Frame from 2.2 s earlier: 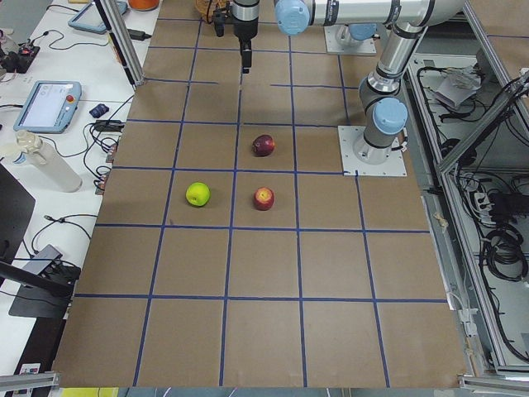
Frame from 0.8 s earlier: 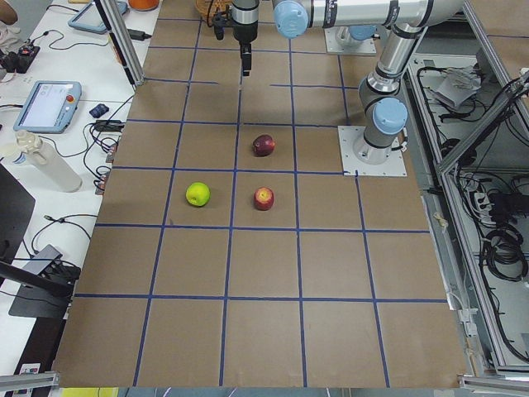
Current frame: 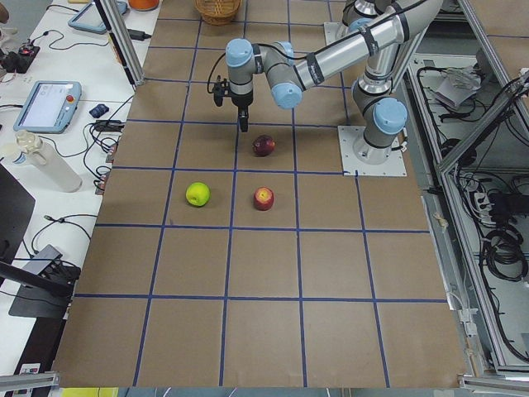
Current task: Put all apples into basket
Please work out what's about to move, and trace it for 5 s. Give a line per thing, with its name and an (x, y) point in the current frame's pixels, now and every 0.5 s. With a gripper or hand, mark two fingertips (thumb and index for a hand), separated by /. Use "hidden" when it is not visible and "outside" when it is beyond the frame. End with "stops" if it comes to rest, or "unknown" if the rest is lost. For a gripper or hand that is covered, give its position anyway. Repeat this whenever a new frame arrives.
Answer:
dark red apple: (264, 146) (264, 146) (264, 146) (264, 146) (260, 138) (253, 126) (249, 111) (249, 91) (250, 74) stops
human hand: outside outside (29, 35)/(33, 33) (27, 42)/(31, 41) stops
robot's left gripper: (245, 131)/(245, 114) (260, 145)/(258, 128) (264, 153)/(260, 136) (265, 155)/(260, 137) (265, 154)/(261, 139) (258, 146)/(252, 131) (250, 113)/(240, 101) (250, 84)/(239, 74) (255, 78)/(243, 69) (251, 78)/(238, 66) (253, 88)/(245, 72)

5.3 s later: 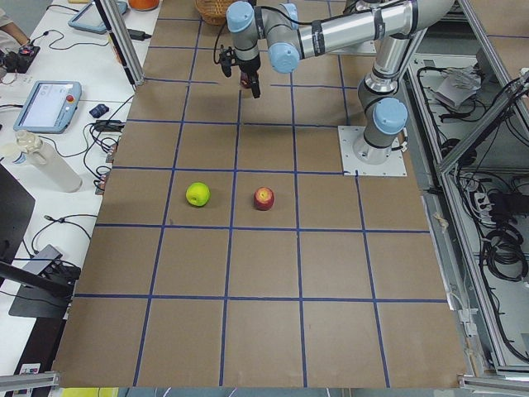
red-yellow apple: (264, 198) (264, 198) (264, 198) (264, 198) (264, 199) (260, 188) (252, 165) (243, 142) (238, 117) (237, 91) (238, 84)
robot's left gripper: (257, 101)/(254, 83) (261, 144)/(263, 124) (259, 192)/(264, 171) (256, 207)/(261, 187) (262, 210)/(266, 190) (262, 208)/(264, 191) (253, 185)/(252, 168) (244, 155)/(241, 139) (242, 125)/(235, 110) (241, 100)/(232, 87) (243, 87)/(233, 76)
robot's right gripper: (251, 24)/(250, 14) (252, 51)/(245, 41) (258, 66)/(249, 56) (253, 75)/(244, 65) (253, 77)/(242, 67) (253, 80)/(243, 70) (254, 81)/(244, 71) (255, 83)/(244, 73) (254, 84)/(245, 75) (249, 66)/(240, 58) (233, 21)/(230, 12)

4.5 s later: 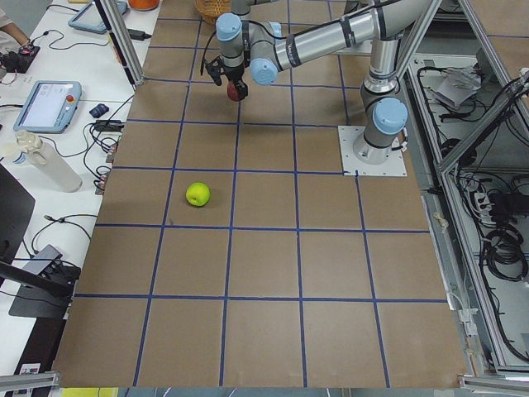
red-yellow apple: (237, 91) (238, 84) (239, 79) (242, 79) (242, 79) hidden hidden hidden hidden (242, 79) (242, 79)
robot's left gripper: (241, 100)/(232, 87) (243, 87)/(233, 76) (246, 88)/(236, 78) (247, 85)/(235, 73) (242, 76)/(232, 61) (241, 81)/(235, 63) (238, 126)/(236, 107) (221, 163)/(224, 144) (192, 182)/(202, 164) (189, 194)/(199, 176) (194, 199)/(203, 180)
robot's right gripper: (249, 67)/(240, 58) (233, 22)/(230, 13) outside outside outside outside outside outside (221, 19)/(226, 9) (232, 49)/(239, 37) (238, 68)/(245, 57)

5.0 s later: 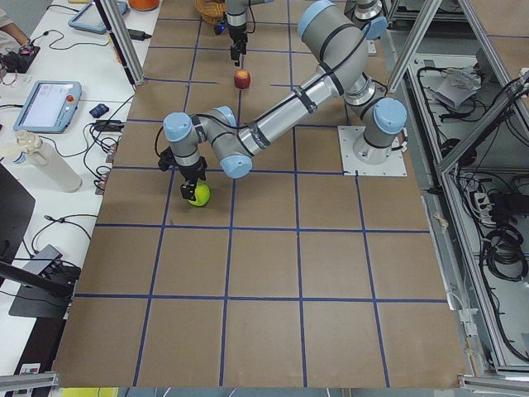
red-yellow apple: (242, 79) (242, 80) (243, 80) (243, 80) (233, 52) (223, 23) (221, 1) hidden hidden hidden hidden
green apple: (198, 194) (200, 188) (202, 183) (204, 177) (211, 151) (216, 123) (217, 94) (228, 87) (239, 80) stops
robot's left gripper: (195, 199)/(204, 181) (196, 201)/(204, 182) (195, 200)/(202, 185) (201, 187)/(206, 172) (214, 159)/(214, 143) (218, 129)/(214, 114) (221, 99)/(214, 87) (240, 86)/(233, 74) (246, 86)/(237, 72) (240, 80)/(230, 64) (240, 70)/(231, 53)
robot's right gripper: (239, 70)/(245, 59) (239, 78)/(244, 68) (239, 83)/(244, 73) (239, 87)/(244, 77) (234, 72)/(239, 64) (219, 28)/(224, 21) (219, 3)/outside outside (217, 0)/outside (219, 3)/outside outside

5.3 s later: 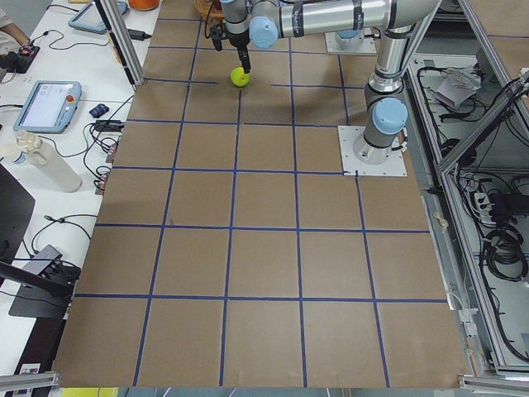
green apple: (240, 77) (240, 77) (240, 77) (240, 77) (240, 77) (240, 77) (240, 77) (240, 76) (239, 73) (236, 65) (232, 57)
robot's left gripper: (248, 73)/(243, 55) (251, 71)/(250, 54) (249, 67)/(251, 50) (252, 66)/(254, 49) (253, 68)/(254, 53) (249, 68)/(250, 52) (249, 68)/(250, 53) (249, 68)/(250, 53) (249, 68)/(249, 52) (249, 68)/(249, 52) (246, 66)/(246, 50)
robot's right gripper: outside (225, 12)/(225, 2) (237, 39)/(236, 28) (244, 61)/(240, 49) (246, 74)/(239, 63) (248, 79)/(240, 69) (246, 79)/(237, 69) (244, 77)/(235, 67) (244, 80)/(235, 70) (241, 85)/(235, 77) (235, 71)/(229, 63)

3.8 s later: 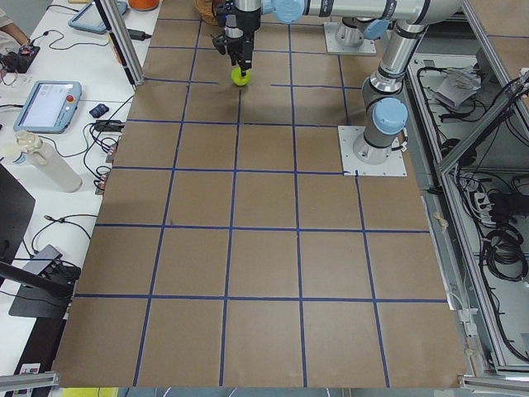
green apple: (241, 76) (237, 68) (234, 61) (230, 53) hidden hidden hidden hidden hidden hidden hidden
robot's right gripper: (244, 78)/(235, 68) (243, 84)/(234, 74) (239, 81)/(233, 74) (226, 42)/(222, 34) (217, 6)/outside (218, 1)/outside (219, 6)/outside (221, 8)/outside (223, 3)/outside outside outside

